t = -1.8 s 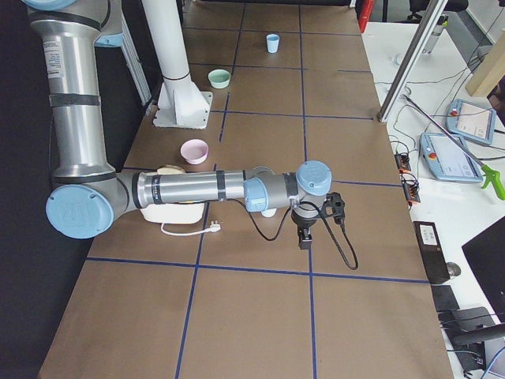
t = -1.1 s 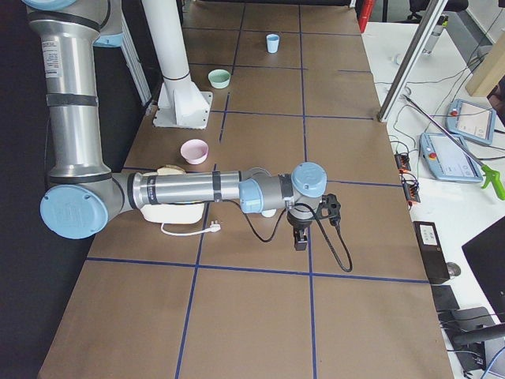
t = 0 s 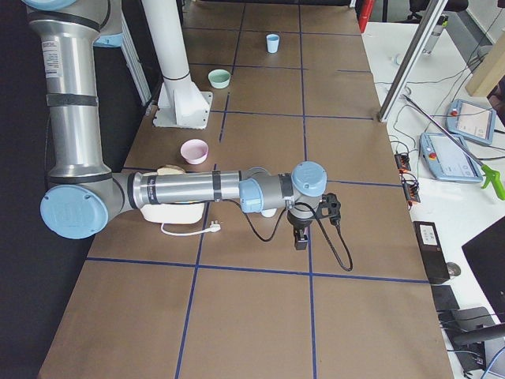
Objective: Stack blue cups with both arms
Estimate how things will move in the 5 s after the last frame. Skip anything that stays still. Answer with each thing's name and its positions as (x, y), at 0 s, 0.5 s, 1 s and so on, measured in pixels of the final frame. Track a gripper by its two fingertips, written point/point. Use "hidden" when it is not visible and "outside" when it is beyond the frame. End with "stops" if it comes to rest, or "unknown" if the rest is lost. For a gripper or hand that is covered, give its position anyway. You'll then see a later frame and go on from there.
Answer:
light blue cup: (272, 43) (272, 43) (272, 43) (272, 43) (272, 43) (272, 43) (272, 43) (274, 53) (277, 72) (280, 92) (281, 105)
robot's left gripper: outside/(295, 3) (294, 1)/(292, 8) (281, 13)/(280, 20) (276, 24)/(276, 32) (274, 28)/(274, 35) (273, 31)/(273, 38) (272, 35)/(272, 40) (271, 41)/(271, 41) (283, 59)/(283, 60) (285, 92)/(285, 92) (279, 101)/(279, 101)
robot's right gripper: (294, 219)/(298, 245) (294, 219)/(298, 245) (294, 217)/(298, 243) (292, 217)/(297, 242) (291, 216)/(295, 241) (290, 215)/(295, 239) (290, 214)/(295, 238) (290, 214)/(295, 238) (291, 213)/(296, 237) (293, 211)/(298, 235) (296, 209)/(301, 233)

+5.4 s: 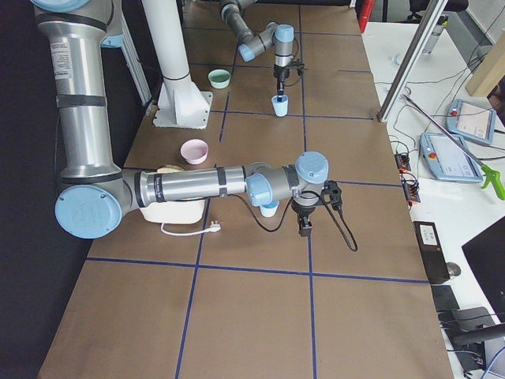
light blue cup: (268, 205) (268, 205) (268, 205) (268, 205) (268, 205) (268, 205) (269, 194) (279, 156) (286, 114) (286, 91) (286, 92)
robot's left gripper: (278, 101)/(278, 101) (278, 99)/(278, 101) (280, 88)/(281, 95) (283, 84)/(284, 92) (283, 83)/(284, 90) (282, 81)/(283, 88) (281, 77)/(282, 83) (287, 64)/(288, 69) (288, 55)/(289, 61) stops
robot's right gripper: (297, 208)/(302, 232) (296, 206)/(300, 230) (285, 196)/(287, 218) (268, 192)/(269, 214) (264, 198)/(265, 219) (264, 202)/(265, 222) (266, 206)/(267, 209) (280, 163)/(280, 164) (284, 107)/(284, 107) (283, 94)/(283, 94) (283, 96)/(283, 97)

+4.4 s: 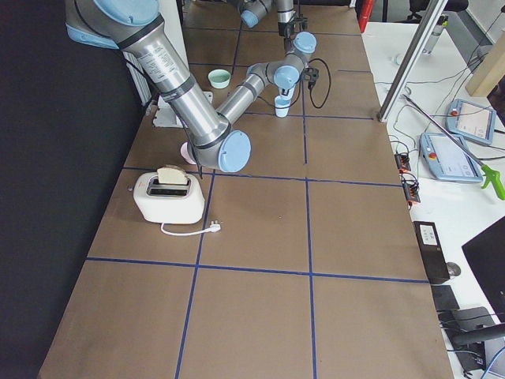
light blue cup: (286, 91) (286, 92) (286, 95) (284, 99) (282, 103) stops
robot's left gripper: (288, 56)/(288, 62) (288, 56)/(288, 62) (287, 56)/(288, 62) (287, 56)/(288, 62) (287, 56)/(288, 62) (292, 49)/(291, 56) (302, 18)/(299, 25) outside/(299, 1) outside stops
robot's right gripper: (283, 94)/(283, 95) (283, 96)/(283, 96) (283, 96)/(283, 97) (281, 96)/(281, 97) (280, 95)/(279, 99) (291, 98)/(286, 112) (303, 139)/(302, 159) (295, 192)/(297, 215) (290, 208)/(292, 232) (293, 213)/(295, 238) (294, 216)/(296, 241)

